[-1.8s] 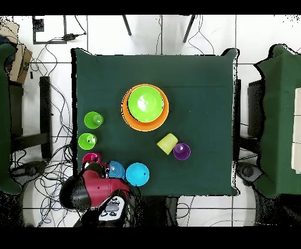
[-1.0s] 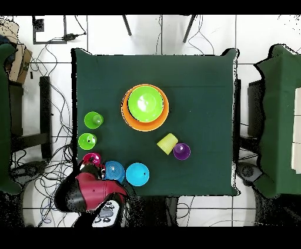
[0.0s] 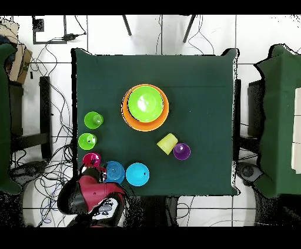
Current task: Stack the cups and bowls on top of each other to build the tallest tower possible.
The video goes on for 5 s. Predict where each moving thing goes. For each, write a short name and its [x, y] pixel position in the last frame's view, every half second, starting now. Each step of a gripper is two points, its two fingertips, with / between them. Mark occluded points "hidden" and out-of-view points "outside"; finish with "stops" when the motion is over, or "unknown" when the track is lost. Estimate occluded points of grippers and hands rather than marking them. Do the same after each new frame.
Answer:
pink cup: [92, 161] [92, 161] [93, 163] [92, 166] [93, 166] [91, 167] [90, 168] [98, 161] [111, 145] [112, 136] hidden
gripper: [97, 160]/[106, 162] [98, 164]/[106, 167] [97, 169]/[105, 171] [95, 172]/[103, 175] [99, 174]/[99, 174] [98, 173]/[98, 173] [94, 176]/[94, 176] [110, 166]/[110, 166] [127, 147]/[127, 147] [123, 142]/[123, 142] [112, 141]/[112, 141]

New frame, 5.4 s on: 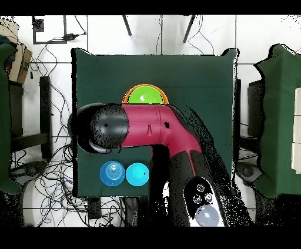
pink cup: hidden hidden [154, 109] [154, 110] [151, 107] [146, 105] [143, 104] [140, 105] [139, 107] [140, 109] [141, 105]
gripper: [111, 129]/[111, 129] [136, 115]/[136, 115] [163, 115]/[163, 115] [166, 116]/[166, 116] [162, 113]/[162, 113] [158, 111]/[158, 111] [154, 109]/[154, 109] [149, 110]/[149, 110] [147, 113]/[147, 113] [148, 113]/[148, 113] [150, 109]/[150, 109]

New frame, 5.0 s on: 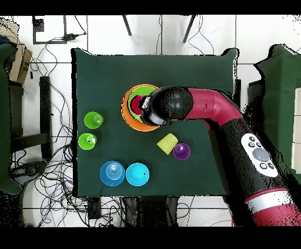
pink cup: [141, 105] [141, 104] [142, 106] [142, 107] [142, 105] [142, 102] [143, 100] [143, 99] [144, 99] [145, 99] [145, 101]
gripper: [150, 109]/[150, 109] [150, 109]/[150, 109] [151, 110]/[151, 110] [151, 111]/[151, 111] [150, 108]/[150, 108] [151, 105]/[151, 105] [152, 104]/[152, 104] [151, 102]/[151, 102] [153, 102]/[153, 102] [153, 102]/[153, 102] [154, 104]/[154, 104]

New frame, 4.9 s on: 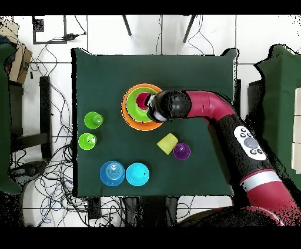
gripper: [154, 104]/[154, 104] [154, 106]/[157, 107] [152, 103]/[160, 107] [153, 103]/[162, 107] [154, 109]/[163, 112] [157, 117]/[166, 121] [165, 126]/[174, 130] [167, 139]/[176, 143] [158, 149]/[167, 152] [134, 157]/[145, 159] [117, 166]/[127, 168]

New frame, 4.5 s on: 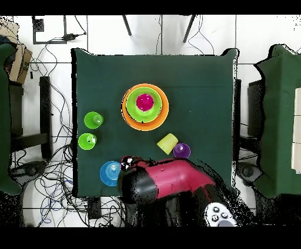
gripper: [134, 157]/[145, 159] [117, 166]/[127, 168] [119, 169]/[129, 171] [124, 172]/[133, 174] [125, 173]/[134, 175] [129, 176]/[138, 179] [129, 179]/[137, 181] [126, 179]/[134, 182] stops

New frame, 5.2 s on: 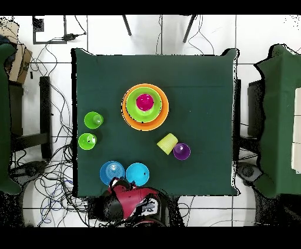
gripper: [125, 177]/[133, 180] [124, 175]/[133, 178] [122, 174]/[130, 177] [121, 173]/[129, 176] [121, 171]/[129, 174] [121, 170]/[129, 173] [121, 171]/[129, 174] [120, 169]/[128, 173] [115, 165]/[124, 168] [113, 160]/[122, 164] [119, 162]/[127, 166]

